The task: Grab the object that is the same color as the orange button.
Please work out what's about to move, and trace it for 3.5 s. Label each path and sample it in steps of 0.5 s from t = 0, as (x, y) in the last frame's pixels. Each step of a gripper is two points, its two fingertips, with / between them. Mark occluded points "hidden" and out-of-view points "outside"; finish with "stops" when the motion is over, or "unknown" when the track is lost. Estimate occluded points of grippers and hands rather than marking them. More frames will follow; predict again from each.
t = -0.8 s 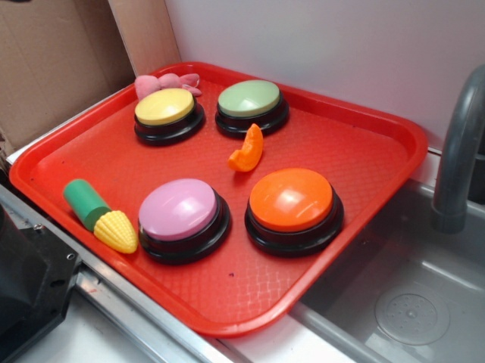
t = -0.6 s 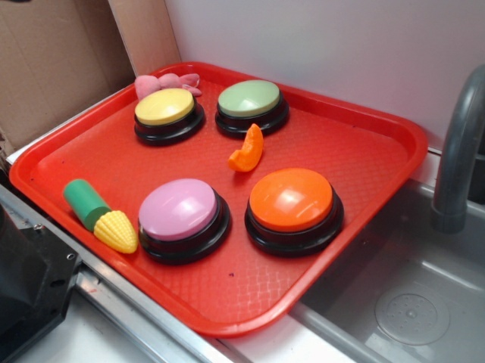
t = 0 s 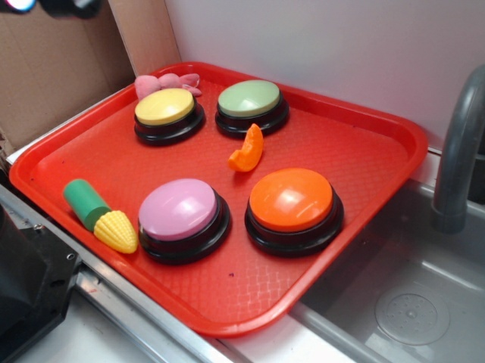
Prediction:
orange toy fruit slice: (248, 150) (248, 150) (248, 150) (247, 151) (241, 155) (233, 146) (172, 67) (108, 23)
robot's right gripper: (33, 3)/(86, 3) (143, 82)/(204, 72) (196, 130)/(252, 122) (222, 157)/(273, 149) (229, 156)/(260, 152) (231, 149)/(258, 150) (182, 62)/(203, 63) (110, 4)/(129, 6)

